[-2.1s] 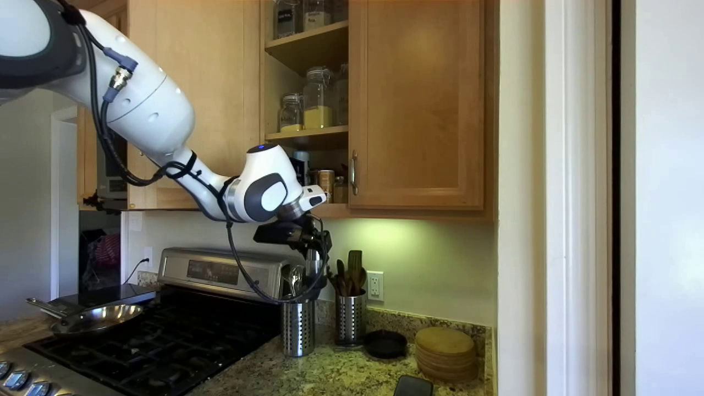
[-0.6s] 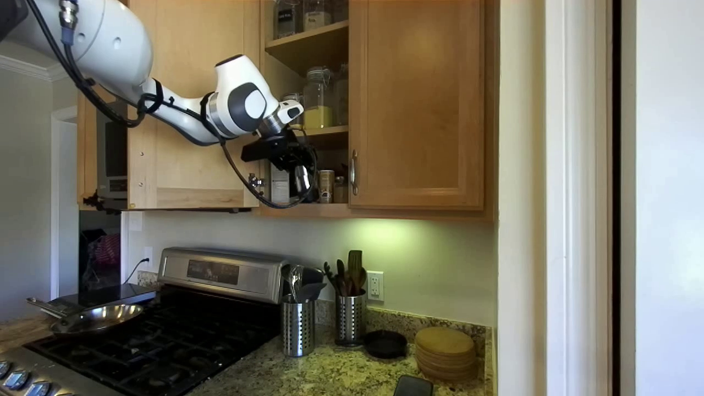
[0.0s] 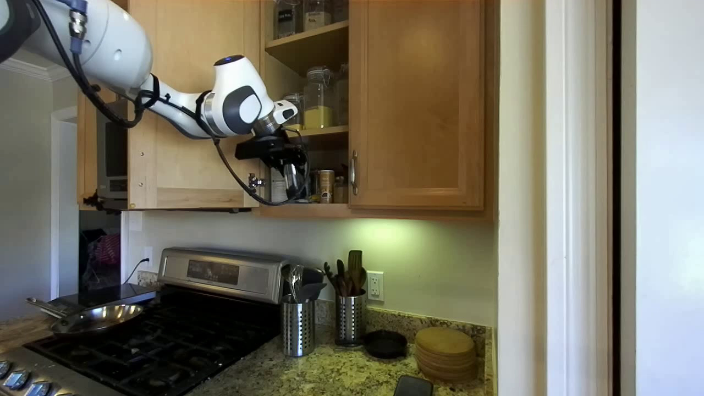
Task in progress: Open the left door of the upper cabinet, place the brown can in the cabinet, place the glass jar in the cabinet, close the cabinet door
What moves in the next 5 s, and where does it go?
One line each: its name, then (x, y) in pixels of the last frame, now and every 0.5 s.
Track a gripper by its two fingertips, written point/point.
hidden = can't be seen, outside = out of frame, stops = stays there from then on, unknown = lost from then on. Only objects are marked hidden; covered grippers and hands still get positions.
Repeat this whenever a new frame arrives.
glass jar with metal lid: (294, 181) (298, 184) (308, 184) (316, 184) stops
gripper: (303, 174)/(287, 175) (308, 179)/(292, 180) (317, 181)/(302, 183) (326, 182)/(311, 183) (335, 186)/(311, 188) (337, 187)/(314, 189) (331, 195)/(308, 198) (316, 179)/(294, 183) (309, 193)/(286, 196) (304, 261)/(279, 261) (309, 303)/(284, 301)

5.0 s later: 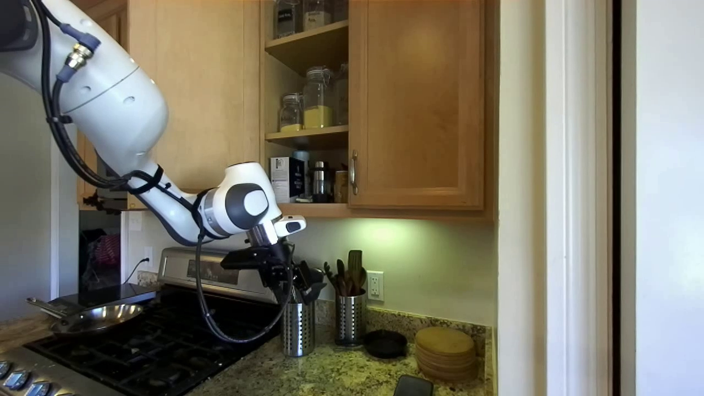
gripper: (309, 303)/(284, 301) (307, 304)/(282, 302) (286, 304)/(258, 301) (249, 285)/(217, 284) (229, 255)/(194, 256) (200, 227)/(163, 229) (187, 214)/(149, 216) (192, 210)/(156, 211) (194, 211)/(158, 213) (170, 194)/(131, 196) (119, 161)/(76, 163)

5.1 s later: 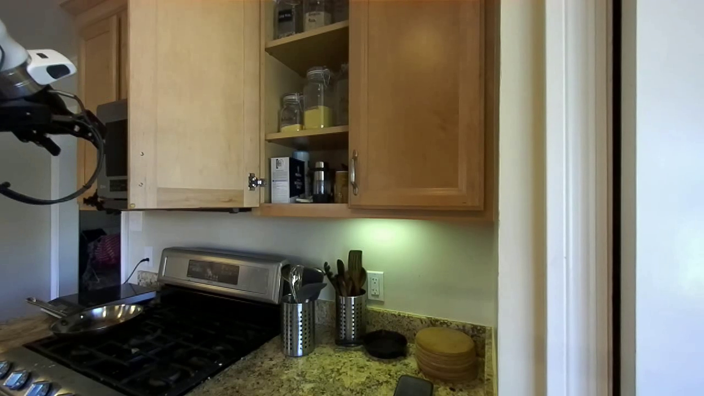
wooden cabinet door: (195, 103) (195, 103) (195, 103) (195, 103) (196, 103) (202, 103) (241, 104) (258, 105) (264, 105) stops
gripper: (106, 152)/(62, 154) (100, 132)/(66, 135) (85, 123)/(69, 124) (111, 146)/(109, 146) (132, 159)/(130, 159) (152, 171)/(150, 172) (223, 204)/(220, 206) (236, 224)/(233, 225) (164, 231)/(161, 232) (132, 262)/(130, 262) (187, 248)/(184, 249)

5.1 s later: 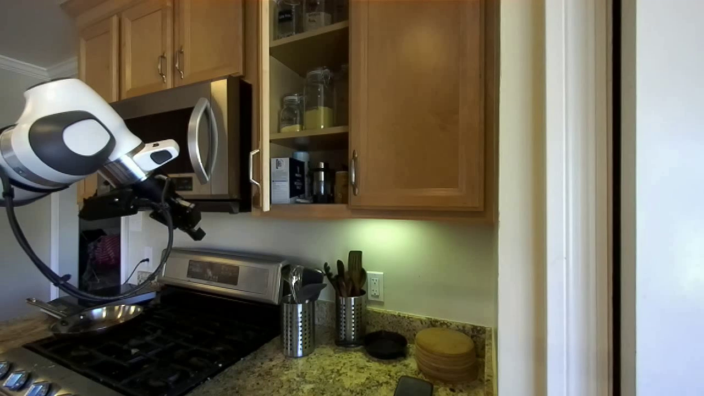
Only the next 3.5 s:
wooden cabinet door: (264, 105) (267, 105) (270, 105) (275, 104) (284, 104) (288, 103) stops
gripper: (201, 238)/(199, 238) (233, 200)/(231, 201) (256, 193)/(254, 194) (275, 192)/(273, 192) (266, 194)/(264, 194) (226, 242)/(224, 242) (198, 296)/(191, 296) (186, 319)/(164, 315)

